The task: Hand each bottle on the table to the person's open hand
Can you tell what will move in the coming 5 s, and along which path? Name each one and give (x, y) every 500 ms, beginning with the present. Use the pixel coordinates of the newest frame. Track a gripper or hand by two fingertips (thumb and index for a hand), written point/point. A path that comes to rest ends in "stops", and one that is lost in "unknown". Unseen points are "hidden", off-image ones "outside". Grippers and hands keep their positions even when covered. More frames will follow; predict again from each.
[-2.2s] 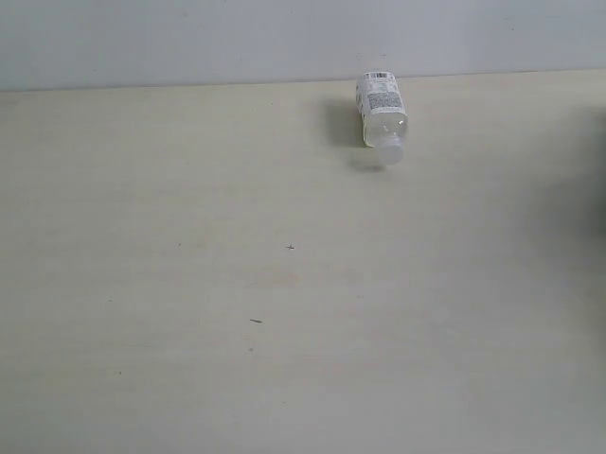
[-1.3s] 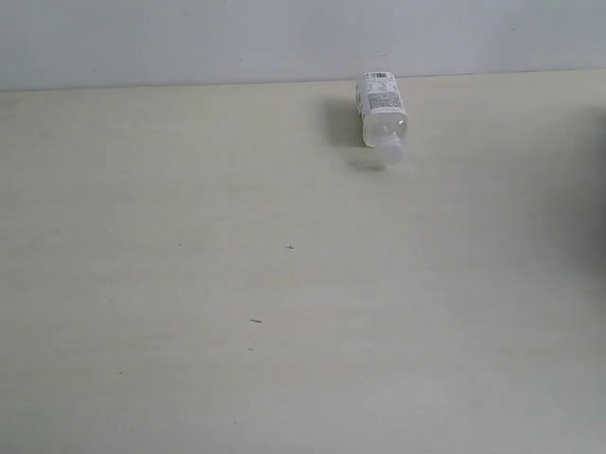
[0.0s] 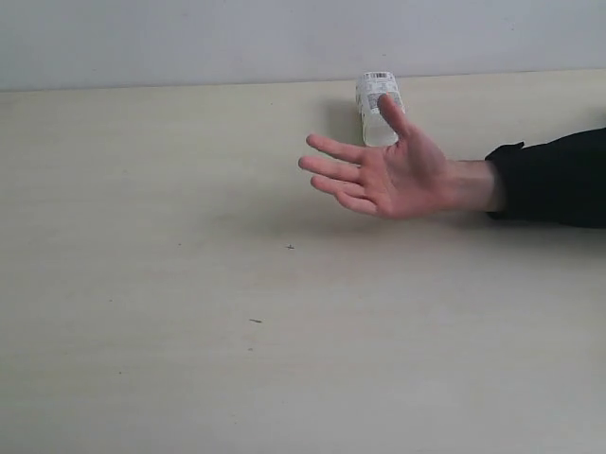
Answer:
person's hand: (383, 97)/(308, 139) (363, 118)/(302, 149) (364, 117)/(302, 147) (363, 125)/(305, 148) (359, 131)/(307, 149) (355, 137)/(310, 150) (353, 142)/(311, 151) (351, 145)/(309, 150) (350, 148)/(306, 151) stops
robot's right gripper: outside outside outside outside outside (440, 34)/(440, 34) (454, 38)/(455, 38) (388, 70)/(434, 59) (357, 95)/(416, 86) (351, 112)/(408, 106) (357, 94)/(394, 93)

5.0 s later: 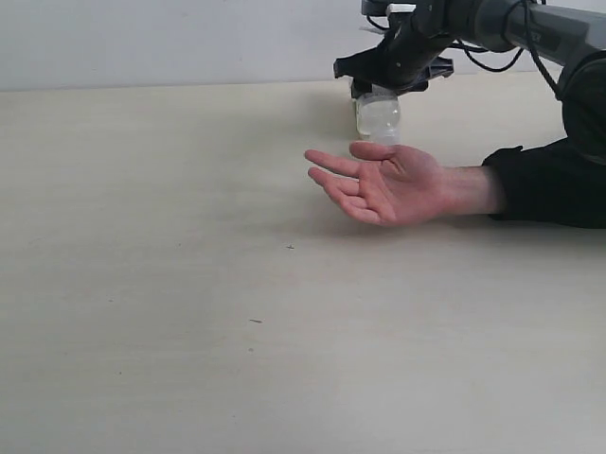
clear plastic bottle with white cap: (376, 111) (391, 13) (399, 26) (427, 81) (413, 154) (377, 175) (378, 177) (371, 164) (365, 137) (400, 40) hidden
person's hand: (351, 147)/(305, 153) (351, 146)/(306, 153) (356, 143)/(312, 147) (365, 134)/(320, 134) (362, 149)/(328, 142) (371, 144)/(320, 149) (373, 141)/(323, 146) (375, 129)/(312, 155) (373, 106)/(306, 153) (439, 33)/(352, 52) outside
robot's right gripper: (357, 94)/(394, 93) outside (370, 18)/(413, 15) (394, 69)/(440, 65) (381, 137)/(425, 137) (346, 157)/(388, 157) (333, 159)/(398, 158) (327, 90)/(398, 89) (387, 40)/(389, 40) (484, 139)/(486, 138) (569, 175)/(570, 175)

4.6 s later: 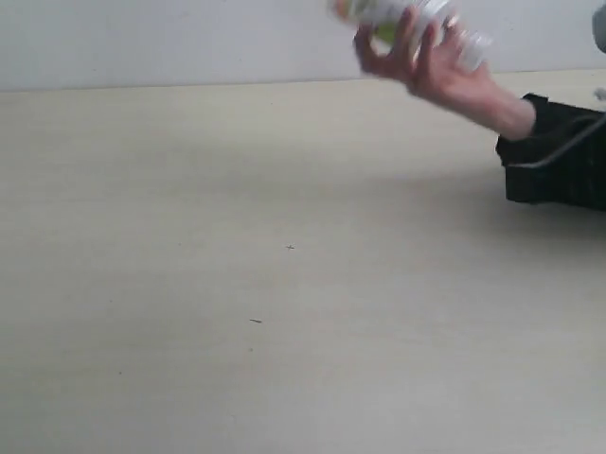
robot's right gripper: (508, 152)/(509, 151) (573, 169)/(574, 169) (573, 169)/(575, 169) outside outside outside outside stops

